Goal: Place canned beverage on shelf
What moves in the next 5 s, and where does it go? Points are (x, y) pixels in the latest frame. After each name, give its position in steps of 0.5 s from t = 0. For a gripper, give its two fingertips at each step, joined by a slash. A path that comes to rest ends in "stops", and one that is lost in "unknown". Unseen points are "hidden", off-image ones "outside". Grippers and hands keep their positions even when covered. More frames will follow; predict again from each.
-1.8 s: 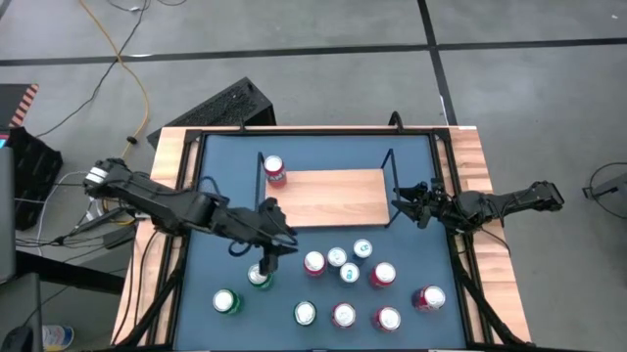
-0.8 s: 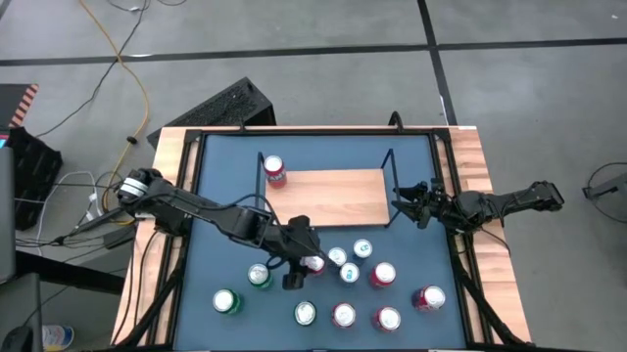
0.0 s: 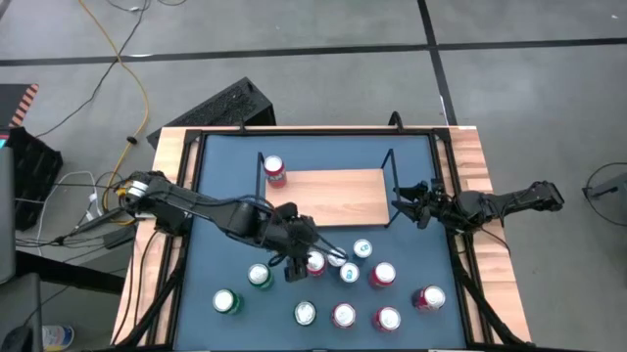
red soda can: (315, 265) (315, 265) (316, 265) (316, 265) (316, 265) (316, 265) (316, 262) (312, 252) (308, 242) (295, 209) (285, 199)
robot's left gripper: (309, 240)/(312, 259) (315, 248)/(316, 267) (320, 253)/(318, 277) (317, 246)/(318, 270) (320, 250)/(321, 273) (319, 254)/(321, 276) (318, 258)/(319, 274) (310, 255)/(312, 271) (309, 234)/(306, 251) (301, 198)/(295, 214) (290, 187)/(285, 202)

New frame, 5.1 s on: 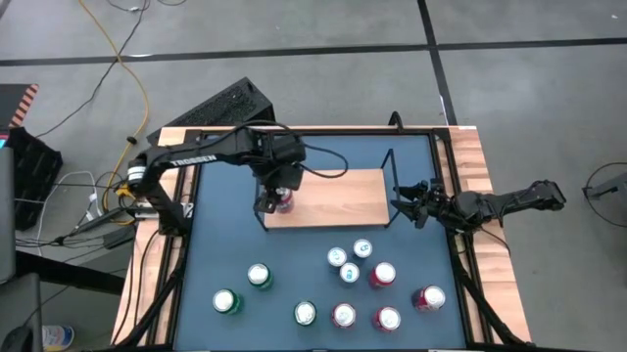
robot's left gripper: (287, 187)/(282, 202) (284, 182)/(279, 197) (284, 178)/(280, 193) (282, 183)/(278, 197) (282, 184)/(277, 200) (280, 182)/(275, 199) (281, 178)/(276, 196) (280, 180)/(277, 198) (284, 177)/(280, 195) (301, 174)/(299, 194) (343, 189)/(342, 211)

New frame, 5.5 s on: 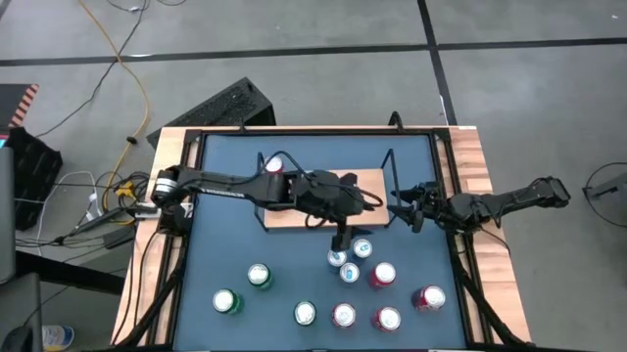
robot's left gripper: (375, 212)/(374, 234) (373, 216)/(369, 240) (355, 219)/(351, 246) (299, 199)/(303, 222) (260, 199)/(270, 220) (257, 201)/(267, 223) (258, 194)/(262, 219) (251, 192)/(256, 217) (237, 193)/(242, 216) (231, 210)/(239, 224) (229, 195)/(233, 199)
robot's right gripper: (388, 205)/(391, 192) (396, 196)/(394, 187) (399, 197)/(403, 186) (415, 193)/(422, 181) (415, 232)/(421, 214) (404, 243)/(406, 227) (389, 239)/(392, 224) (382, 241)/(390, 225) (382, 256)/(381, 241) (411, 252)/(417, 235) (410, 249)/(417, 233)

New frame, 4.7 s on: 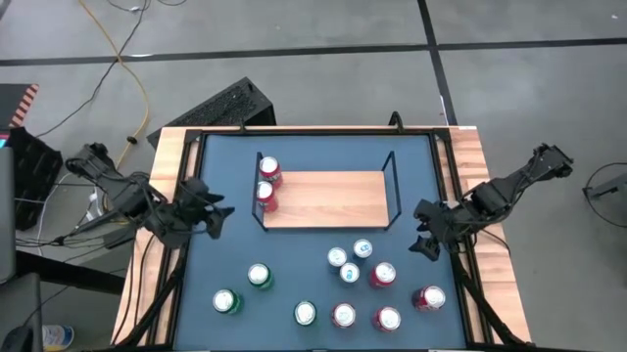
red soda can: (266, 197) (266, 197) (269, 196) (271, 195) (274, 194) (276, 194) (279, 194) stops
robot's left gripper: (228, 198)/(237, 209) (233, 193)/(233, 193) (245, 196)/(245, 196) (260, 199)/(260, 199) (267, 202)/(267, 202) (262, 197)/(262, 197) (271, 202)/(271, 202) (266, 193)/(266, 193) (270, 201)/(270, 201) (248, 171)/(248, 171) (264, 164)/(264, 164)
robot's right gripper: (410, 250)/(417, 233) (408, 248)/(416, 231) (407, 246)/(415, 230) (407, 244)/(414, 228) (406, 243)/(414, 227) (405, 241)/(413, 225) (405, 241)/(413, 225) (403, 240)/(411, 224) (395, 237)/(403, 221) (367, 226)/(375, 209) (364, 228)/(371, 211)

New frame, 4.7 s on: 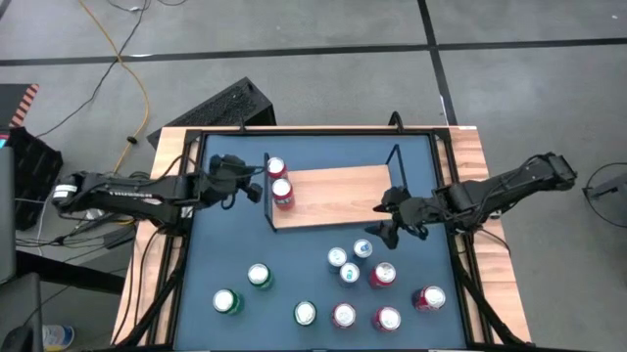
robot's left gripper: (257, 167)/(257, 167) (267, 173)/(267, 173) (268, 178)/(268, 178) (257, 177)/(257, 177) stops
robot's right gripper: (365, 229)/(372, 211) (364, 228)/(371, 211) (352, 218)/(358, 199) (315, 206)/(321, 184) (284, 201)/(292, 179) (281, 195)/(291, 174) (288, 187)/(300, 167) (289, 193)/(299, 173) (291, 202)/(300, 181) (291, 191)/(301, 171) (298, 201)/(306, 180)

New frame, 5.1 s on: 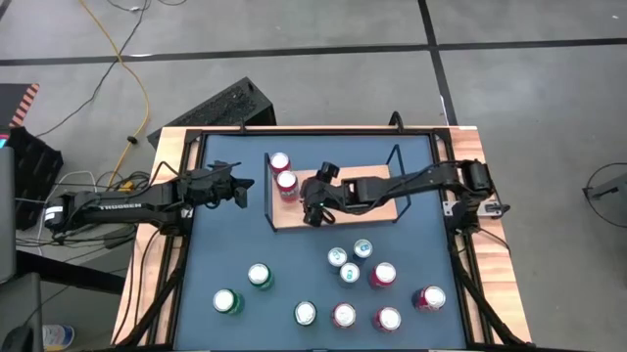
robot's right gripper: (300, 199)/(308, 179) (298, 184)/(304, 172) (294, 183)/(298, 175) (293, 183)/(296, 175) (301, 180)/(304, 173) (295, 187)/(297, 182) (294, 187)/(296, 182) (292, 188)/(293, 183) (350, 208)/(352, 202) (400, 267)/(403, 248) (387, 278)/(387, 251)

